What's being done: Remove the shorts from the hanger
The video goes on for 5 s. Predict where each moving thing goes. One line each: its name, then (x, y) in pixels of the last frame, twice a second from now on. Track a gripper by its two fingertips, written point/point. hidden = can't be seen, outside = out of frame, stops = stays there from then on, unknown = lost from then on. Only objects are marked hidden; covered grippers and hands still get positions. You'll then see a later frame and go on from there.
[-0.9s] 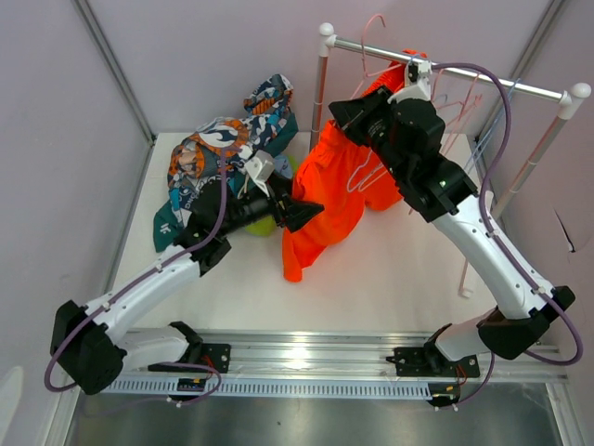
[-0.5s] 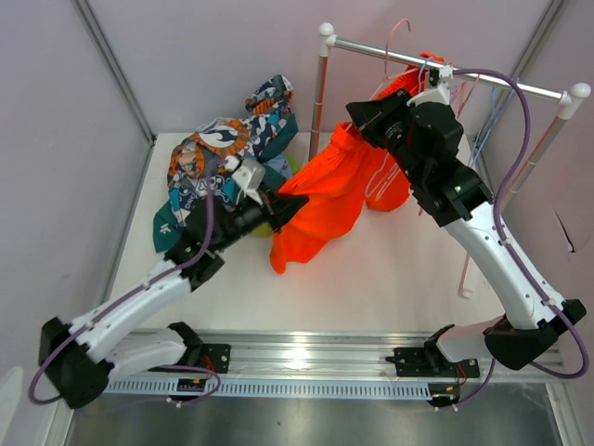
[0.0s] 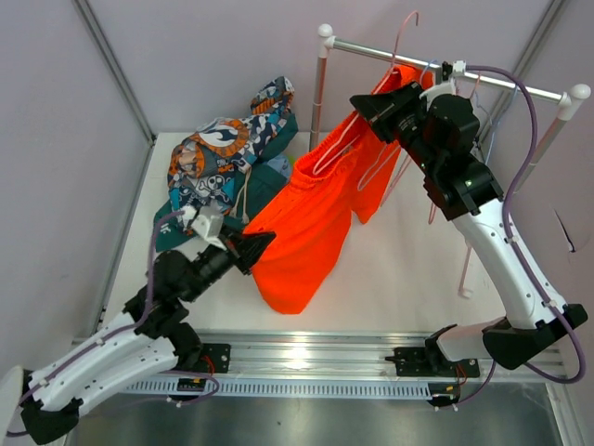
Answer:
orange shorts: (329, 194) (326, 199) (313, 214) (280, 261) (264, 254) (224, 178) (213, 152) (221, 165) stops
pink wire hanger: (373, 110) (353, 121) (347, 115) (351, 105) (358, 117) (359, 125) (366, 123) (366, 122) (368, 118) stops
robot's left gripper: (274, 232)/(275, 232) (309, 175)/(310, 175) (286, 197)/(286, 197) (235, 217)/(236, 217) (232, 198)/(233, 198) (197, 91)/(197, 91) (192, 6)/(192, 6) (279, 153)/(294, 153) (220, 90)/(256, 91) (184, 214)/(219, 216) (175, 233)/(210, 234)
robot's right gripper: (355, 98)/(356, 99) (323, 122)/(323, 122) (334, 107)/(334, 108) (330, 95)/(331, 96) (333, 112)/(333, 113) (343, 102)/(353, 128) (374, 136)/(384, 151) (365, 152)/(378, 164) (365, 164)/(387, 172) (384, 219)/(412, 214) (402, 245)/(431, 240)

